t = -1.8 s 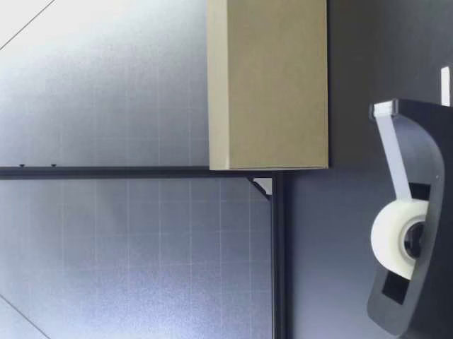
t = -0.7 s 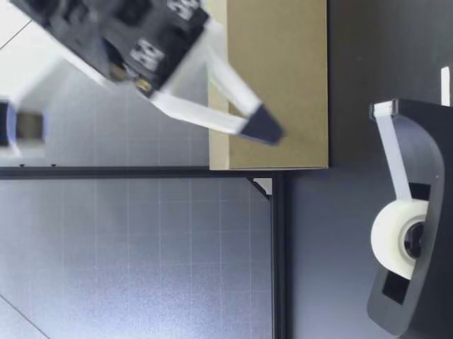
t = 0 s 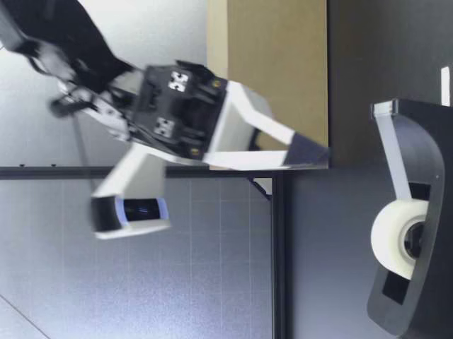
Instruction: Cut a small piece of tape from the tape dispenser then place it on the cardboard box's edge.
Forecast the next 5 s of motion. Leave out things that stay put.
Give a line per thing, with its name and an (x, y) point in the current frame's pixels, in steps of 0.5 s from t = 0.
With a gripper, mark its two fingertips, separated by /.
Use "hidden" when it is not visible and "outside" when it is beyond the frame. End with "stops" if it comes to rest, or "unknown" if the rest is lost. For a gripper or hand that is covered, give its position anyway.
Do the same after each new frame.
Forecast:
small piece of translucent tape: (389, 136) (389, 136) (389, 136) (384, 132) (376, 127) (368, 121) (371, 81) (378, 68) (386, 64) (327, 87) (251, 118)
robot's left gripper: outside outside outside outside outside outside outside outside outside (160, 320)/(160, 320) (169, 219)/(169, 219)
robot's right gripper: (292, 163)/(293, 163) (306, 163)/(317, 164) (319, 150)/(344, 152) (340, 151)/(364, 152) (360, 156)/(366, 156) (329, 161)/(330, 161) (338, 103)/(339, 103) (349, 86)/(350, 86) (388, 78)/(389, 79) (199, 124)/(200, 124) (163, 143)/(164, 143)

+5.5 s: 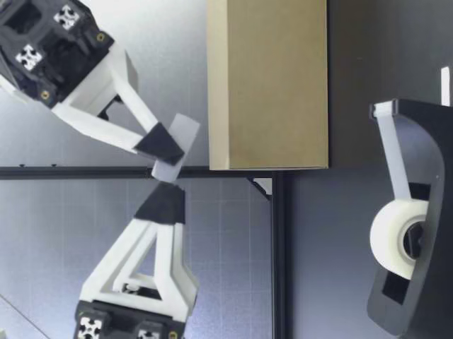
small piece of translucent tape: (176, 148) (183, 160) (184, 166) (179, 174) (172, 173) (178, 162) (206, 159) (226, 165) stops
robot's left gripper: (172, 208)/(162, 205) (166, 204)/(157, 202) (160, 203)/(160, 203) (160, 203)/(160, 203) (149, 199)/(148, 198) (177, 171)/(175, 170) (194, 177)/(192, 176) (217, 186)/(216, 185) (221, 190)/(219, 189) (223, 191)/(219, 188) (229, 207)/(206, 190)
robot's right gripper: (153, 156)/(153, 156) (157, 176)/(158, 176) (157, 176)/(158, 176) (158, 176)/(164, 180) (141, 117)/(142, 113) (134, 111)/(134, 110) (167, 137)/(167, 137) (197, 144)/(197, 144) (211, 151)/(211, 151) (212, 160)/(212, 160) (199, 161)/(199, 161)

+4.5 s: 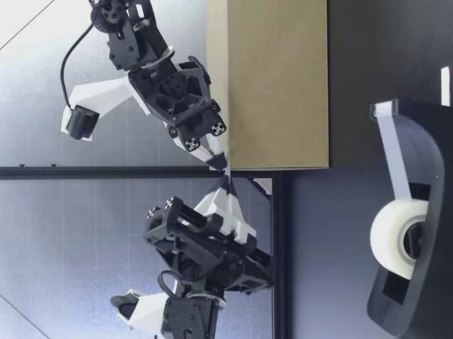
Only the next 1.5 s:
robot's left gripper: (223, 191)/(219, 188) (229, 207)/(206, 190) (160, 220)/(152, 210) (121, 237)/(116, 237)
robot's right gripper: (212, 160)/(212, 160) (199, 161)/(199, 161) (113, 157)/(113, 157) (97, 119)/(97, 119)

